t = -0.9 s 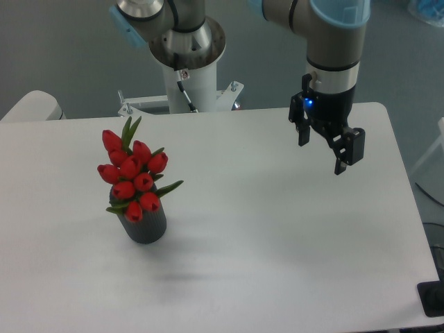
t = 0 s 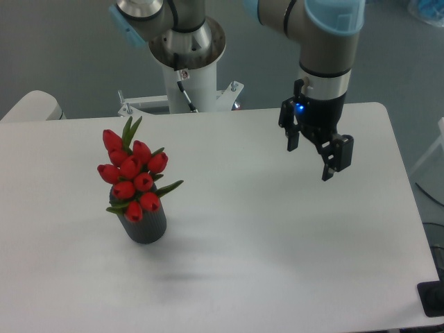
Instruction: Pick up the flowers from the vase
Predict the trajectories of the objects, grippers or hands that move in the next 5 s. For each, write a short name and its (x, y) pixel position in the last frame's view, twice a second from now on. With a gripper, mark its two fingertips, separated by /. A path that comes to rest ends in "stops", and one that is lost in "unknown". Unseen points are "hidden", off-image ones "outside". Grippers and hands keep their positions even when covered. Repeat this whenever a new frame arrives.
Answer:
red tulip bouquet: (135, 177) (135, 177) (135, 177) (135, 177) (135, 177) (135, 177) (134, 177) (133, 177) (131, 177) (129, 178) (122, 173)
gripper: (325, 176)/(293, 149) (291, 185)/(262, 157) (241, 184)/(212, 156) (206, 179)/(178, 150) (179, 179)/(151, 149) (165, 191)/(139, 160) (155, 199)/(131, 166) (142, 200)/(119, 166) (137, 202)/(115, 168) (135, 202)/(114, 168) (130, 200)/(114, 175)

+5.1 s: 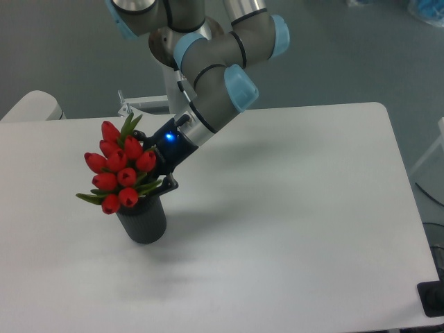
red tulip bouquet: (121, 171) (120, 171) (120, 170) (118, 161) (116, 148) (116, 131) (123, 113) (140, 106) (216, 120) (285, 139) (313, 153)
gripper: (129, 199)/(115, 177) (127, 198)/(116, 181) (128, 195)/(120, 183) (124, 186)/(115, 174) (121, 179)/(111, 166) (121, 165)/(109, 153) (124, 148)/(112, 137) (135, 143)/(123, 133) (212, 155)/(199, 147) (285, 175)/(272, 168) (313, 185)/(301, 180)

